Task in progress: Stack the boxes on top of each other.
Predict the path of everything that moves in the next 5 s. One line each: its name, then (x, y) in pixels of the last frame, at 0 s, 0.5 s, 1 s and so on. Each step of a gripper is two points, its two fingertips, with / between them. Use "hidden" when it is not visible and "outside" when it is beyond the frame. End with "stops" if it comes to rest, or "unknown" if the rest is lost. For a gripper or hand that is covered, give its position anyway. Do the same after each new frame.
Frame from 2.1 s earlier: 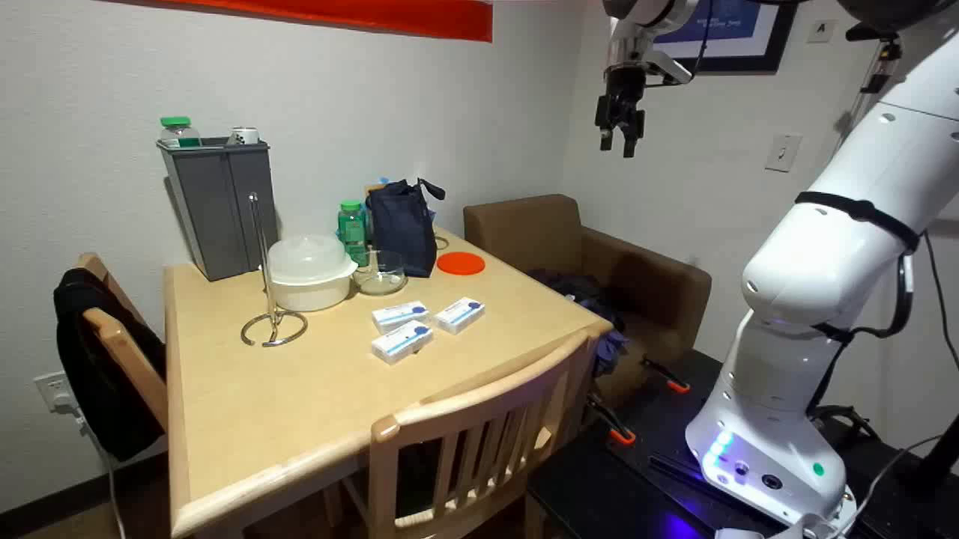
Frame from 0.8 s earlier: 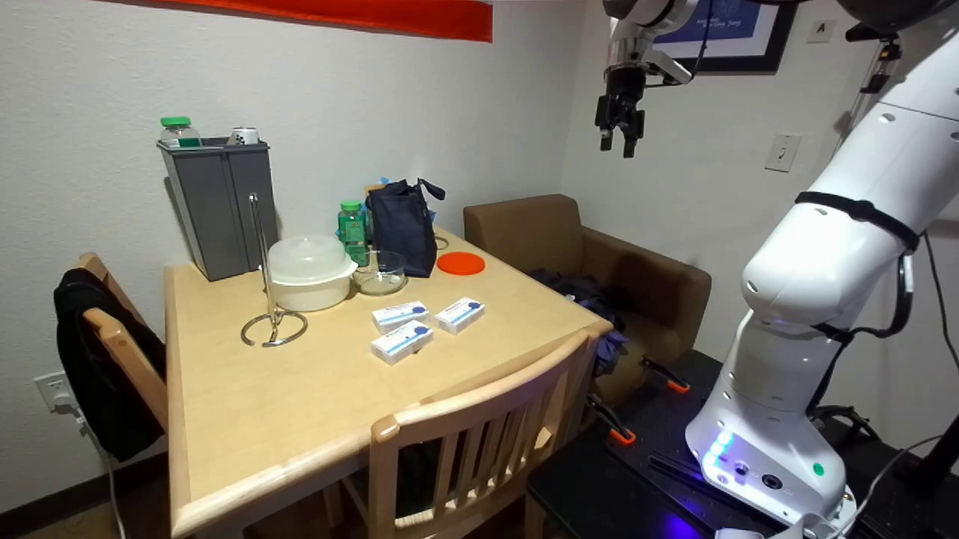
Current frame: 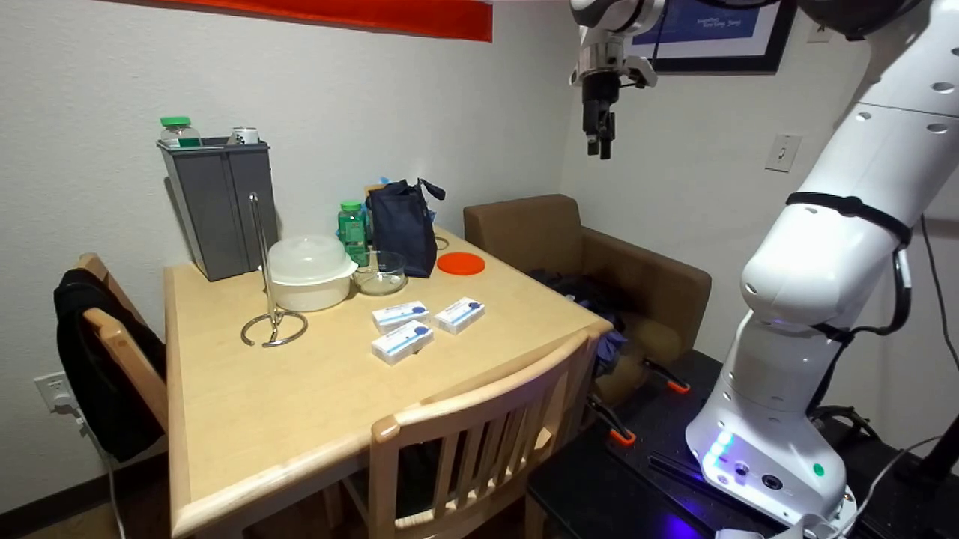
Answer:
gripper: (604, 159)/(593, 155) (588, 157)/(592, 152) (581, 158)/(589, 154) (540, 170)/(560, 168) (526, 188)/(553, 188) (499, 204)/(528, 205) (459, 250)/(491, 248) (461, 251)/(494, 247) (447, 277)/(474, 278) (445, 316)/(470, 323) (454, 312)/(477, 322)

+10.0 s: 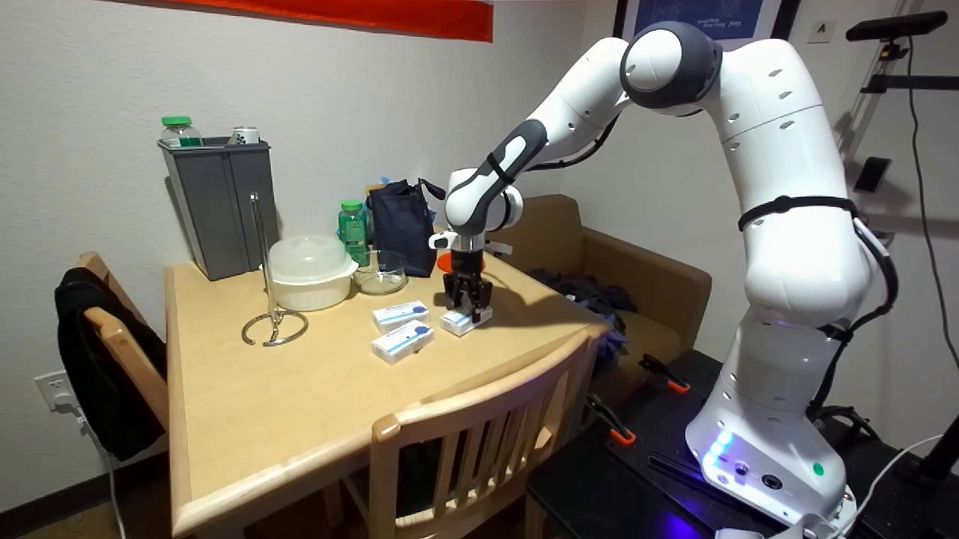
white and blue box: (466, 319) (460, 309) (453, 296) (441, 294) (427, 296) (419, 309) (415, 311) (416, 310) (412, 314) (405, 319) (398, 325)
gripper: (459, 315)/(476, 321) (452, 306)/(470, 312) (444, 295)/(464, 300) (433, 292)/(453, 296) (419, 293)/(439, 298) (411, 306)/(430, 310) (408, 309)/(426, 314) (409, 308)/(427, 312) (409, 309)/(427, 314) (401, 314)/(419, 318) (387, 318)/(405, 323)

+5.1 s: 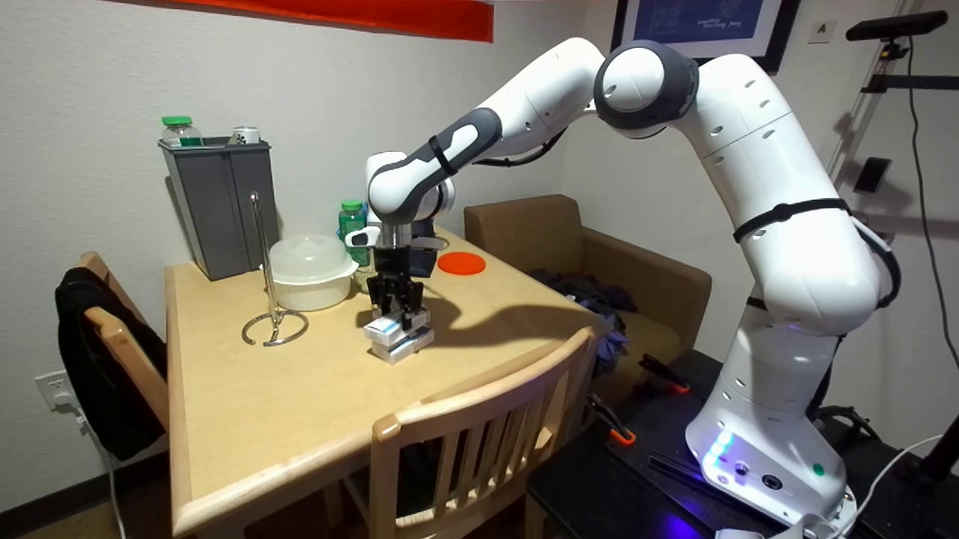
gripper: (387, 323)/(406, 327) (388, 330)/(406, 334) (388, 329)/(405, 335) (390, 332)/(409, 338) (391, 333)/(421, 341) (392, 317)/(423, 326) (394, 303)/(422, 314) (399, 293)/(424, 304) (403, 292)/(425, 303) (405, 297)/(426, 308) (401, 298)/(421, 311)

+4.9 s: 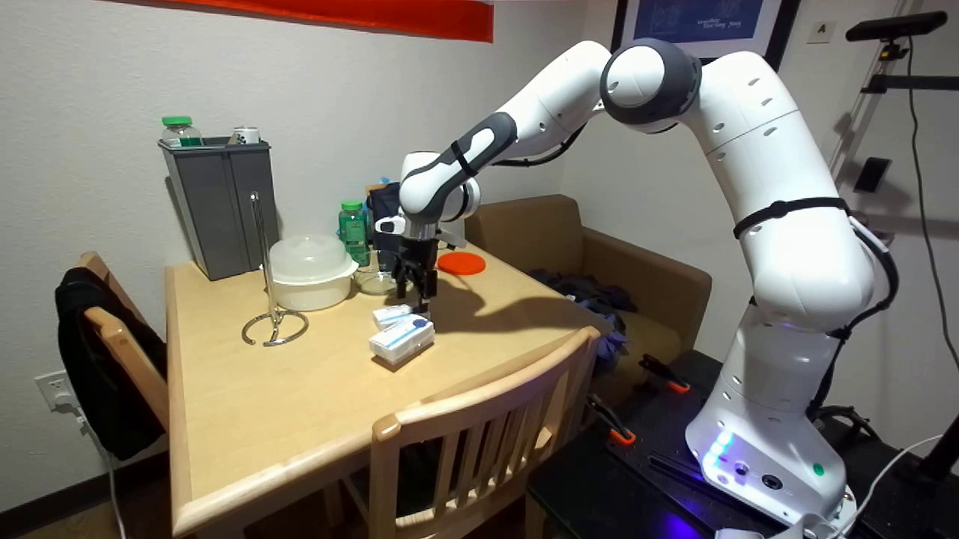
gripper: (402, 298)/(422, 311) (402, 301)/(421, 315) (404, 302)/(422, 317) (404, 302)/(421, 317) (401, 300)/(419, 315) (401, 301)/(418, 316) (401, 307)/(415, 320) (400, 307)/(412, 318) (391, 296)/(404, 307) (385, 290)/(399, 302) (390, 311)/(405, 324)

